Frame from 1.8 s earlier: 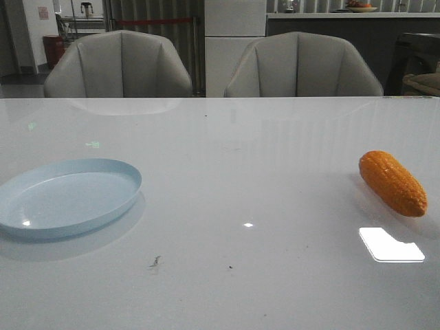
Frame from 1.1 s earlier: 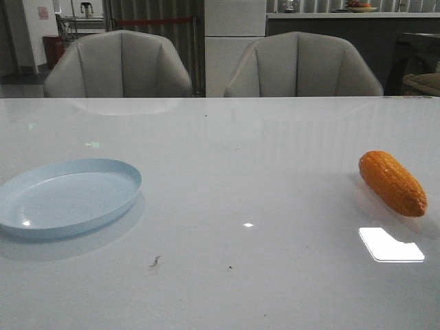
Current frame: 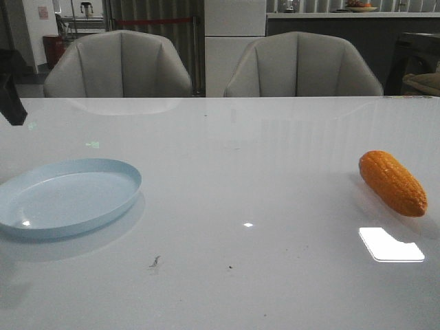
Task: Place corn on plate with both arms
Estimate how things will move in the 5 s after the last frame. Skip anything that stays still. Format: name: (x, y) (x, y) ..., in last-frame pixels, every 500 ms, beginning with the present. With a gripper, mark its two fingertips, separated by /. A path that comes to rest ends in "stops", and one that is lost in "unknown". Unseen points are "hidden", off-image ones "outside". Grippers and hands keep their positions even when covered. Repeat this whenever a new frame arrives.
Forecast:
light blue plate: (68, 198) (68, 198) (70, 196) (84, 179) (152, 98) (213, 149) (214, 186) (212, 193) stops
robot's left gripper: outside/(13, 132) outside/(37, 186) (3, 205)/(27, 203) (17, 182)/(27, 181) (95, 95)/(102, 93) (156, 141)/(164, 140) (158, 178)/(165, 177) (147, 176)/(179, 173) (157, 143)/(181, 141) outside outside

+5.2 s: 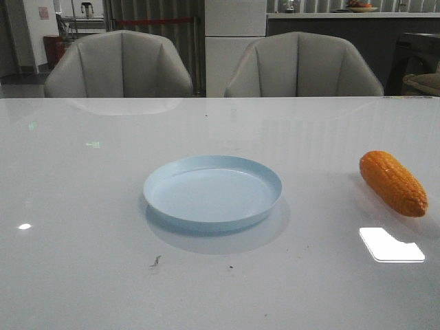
orange corn cob: (393, 184) (393, 184) (393, 184) (393, 184) (393, 184) (350, 172) (298, 158) (247, 144) (233, 161) (229, 180) (229, 180)
robot's right gripper: outside outside (380, 96)/(422, 97) (374, 170)/(415, 171) (371, 190)/(410, 191) (371, 189)/(406, 189) (310, 113)/(339, 111) (224, 129)/(253, 124) (207, 180)/(236, 171) (206, 167)/(242, 157) outside

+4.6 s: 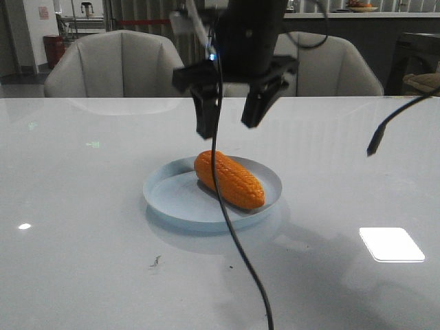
robot's right gripper: (205, 140)/(242, 133) outside outside outside outside outside outside outside outside outside outside

